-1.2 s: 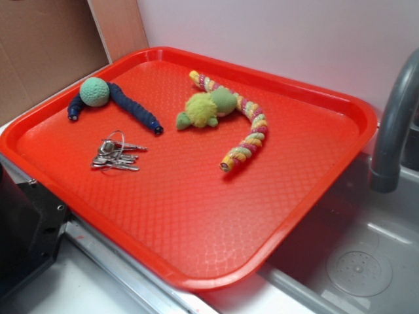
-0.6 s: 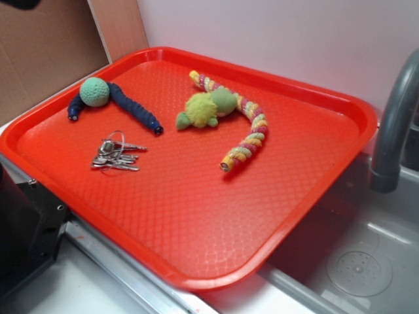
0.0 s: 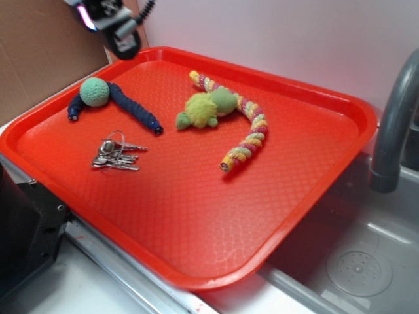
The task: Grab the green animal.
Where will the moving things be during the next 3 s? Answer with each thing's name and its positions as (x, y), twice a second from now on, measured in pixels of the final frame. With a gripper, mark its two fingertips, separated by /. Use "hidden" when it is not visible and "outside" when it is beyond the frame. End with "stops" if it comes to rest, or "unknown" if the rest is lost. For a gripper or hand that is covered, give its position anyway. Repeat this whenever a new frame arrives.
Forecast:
green plush animal: (206, 109) (206, 109) (206, 109) (207, 109) (202, 111) (181, 92) (129, 57)
robot's right gripper: (100, 29)/(127, 48) (154, 56)/(182, 75) (180, 85)/(209, 108) (194, 104)/(219, 128) (201, 108)/(219, 124) (174, 97)/(195, 112) (124, 54)/(150, 66)

